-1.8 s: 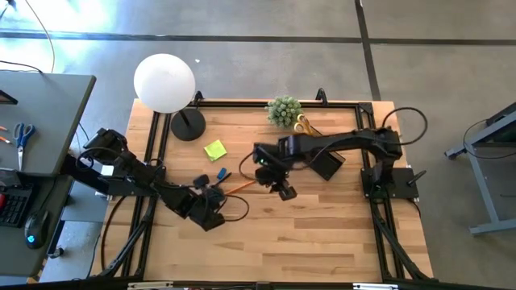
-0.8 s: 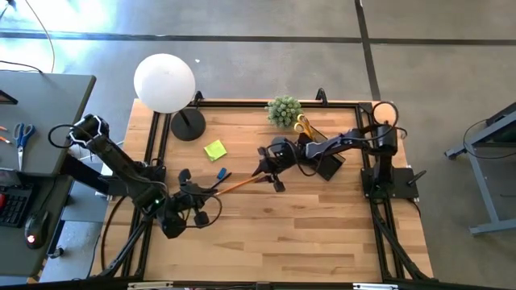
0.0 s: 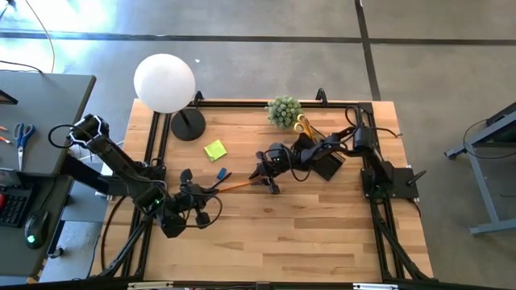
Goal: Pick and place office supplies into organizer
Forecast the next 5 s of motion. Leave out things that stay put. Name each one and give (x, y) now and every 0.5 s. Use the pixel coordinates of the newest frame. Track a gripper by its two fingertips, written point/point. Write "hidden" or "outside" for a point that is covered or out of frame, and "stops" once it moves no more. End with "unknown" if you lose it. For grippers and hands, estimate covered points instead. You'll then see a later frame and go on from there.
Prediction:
orange pencil: (237, 186) (235, 187) (232, 188) (237, 173) (249, 150) (251, 160) (254, 160) (251, 159) (245, 161) (244, 165) (245, 168)
robot's left gripper: (219, 191)/(219, 191) (219, 191)/(219, 191) (219, 191)/(219, 191) (219, 191)/(219, 191) (222, 190)/(222, 190) (235, 172)/(240, 181) (254, 170)/(257, 183) (239, 161)/(241, 174) (240, 156)/(242, 168) (243, 161)/(244, 162) (254, 167)/(254, 168)
robot's right gripper: (251, 185)/(249, 180) (249, 186)/(248, 182) (248, 186)/(248, 185) (249, 173)/(249, 172) (266, 144)/(266, 144) (271, 159)/(271, 159) (277, 159)/(277, 158) (272, 159)/(272, 158) (265, 161)/(265, 161) (265, 165)/(265, 165) (262, 181)/(261, 173)

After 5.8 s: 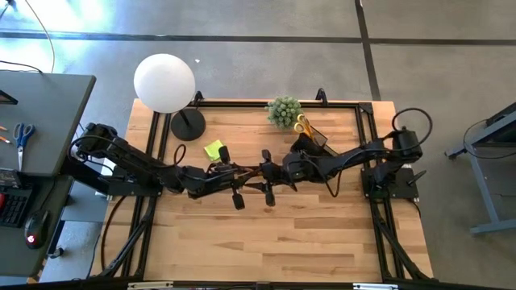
orange pencil: (247, 172) (247, 171) (249, 174) (251, 177) (255, 179) (258, 179) (263, 171) (284, 139) (310, 124) (319, 125) (314, 130)
robot's left gripper: (260, 167)/(260, 168) (260, 167)/(260, 168) (259, 169)/(259, 169) (259, 173)/(259, 174) (259, 173)/(260, 174) (260, 177)/(260, 177) (258, 173)/(259, 178) (250, 165)/(253, 177) (249, 169)/(251, 176) (257, 174)/(258, 180) (259, 179)/(260, 185)
robot's right gripper: (244, 185)/(243, 179) (241, 184)/(241, 177) (245, 182)/(244, 176) (248, 182)/(247, 175) (248, 182)/(247, 175) (250, 181)/(250, 179) (250, 174)/(250, 174) (270, 136)/(270, 136) (305, 120)/(306, 119) (315, 123)/(315, 122) (311, 128)/(312, 127)

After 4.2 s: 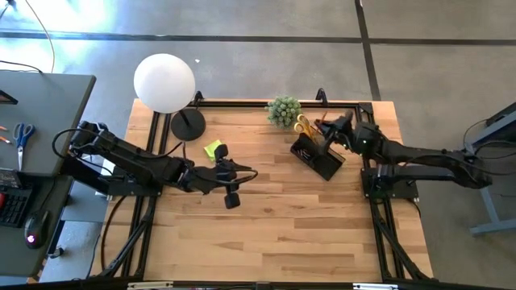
orange pencil: (320, 125) (318, 126) (312, 133) stops
robot's left gripper: (251, 169)/(253, 175) (259, 178)/(260, 184) (259, 181)/(259, 187) (258, 180)/(259, 186) (258, 179)/(259, 185) (249, 170)/(250, 176) (241, 171)/(242, 176) (253, 172)/(254, 177) (261, 172)/(262, 177) (248, 181)/(249, 187) (228, 167)/(231, 170)
robot's right gripper: (314, 121)/(315, 121) (314, 125)/(314, 124) (310, 130)/(312, 128) (309, 131)/(313, 127) (309, 127)/(312, 124) (303, 138)/(306, 133) (298, 160)/(298, 155) (295, 160)/(295, 154) (288, 163)/(287, 157) (277, 171)/(277, 166) (275, 173)/(275, 168)

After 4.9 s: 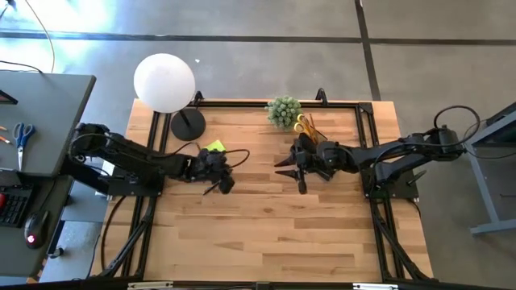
robot's left gripper: (230, 166)/(232, 169) (221, 165)/(224, 168) (222, 170)/(225, 174) (225, 170)/(228, 173) (232, 171)/(232, 171) (261, 185)/(261, 185) (270, 188)/(270, 188) (260, 178)/(260, 178) (261, 178)/(261, 178) (261, 178)/(261, 178) (268, 182)/(268, 182)
robot's right gripper: (275, 172)/(274, 167) (277, 178)/(277, 173) (277, 176)/(277, 171) (277, 176)/(277, 171) (278, 176)/(278, 171) (279, 182)/(278, 178) (279, 186)/(278, 181) (274, 181)/(273, 176) (263, 179)/(262, 175) (259, 183)/(258, 178) (257, 183)/(257, 179)

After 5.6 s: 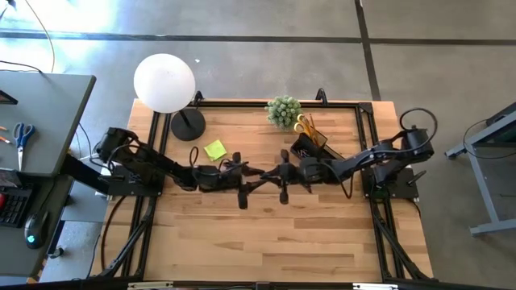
robot's left gripper: (265, 172)/(267, 181) (256, 163)/(259, 176) (256, 165)/(259, 175) (256, 165)/(259, 175) (256, 165)/(259, 175) (249, 171)/(251, 181) (227, 174)/(230, 183) (219, 176)/(222, 185) (219, 178)/(222, 186) (220, 179)/(222, 185) (226, 183)/(227, 185)
robot's right gripper: (259, 177)/(259, 177) (294, 149)/(294, 149) (307, 139)/(308, 139) (307, 141)/(308, 139) (307, 143)/(311, 138) (292, 156)/(294, 150) (280, 169)/(281, 164) stops

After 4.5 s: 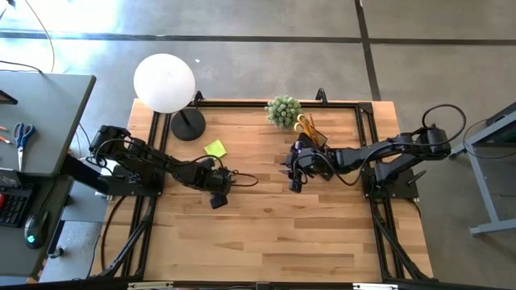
black pen: (219, 185) (221, 184) (224, 190) (226, 187) (228, 183) (233, 180) (240, 177) (262, 161) (289, 142) (310, 127) (310, 128)
robot's left gripper: (220, 179)/(222, 185) (226, 183)/(227, 185) (235, 186)/(235, 187) (237, 185)/(237, 186) (229, 178)/(229, 179) (230, 179)/(230, 179) (230, 179)/(230, 179) (226, 179)/(226, 179) (241, 180)/(241, 180) (253, 176)/(253, 176) (253, 177)/(253, 177)
robot's right gripper: (278, 170)/(279, 164) (278, 170)/(279, 164) (277, 174)/(277, 168) (256, 181)/(256, 175) (236, 183)/(235, 177) (236, 186)/(235, 181) (241, 181)/(241, 179) (268, 159)/(268, 158) (306, 152)/(306, 151) (317, 135)/(318, 135) (315, 135)/(316, 134)

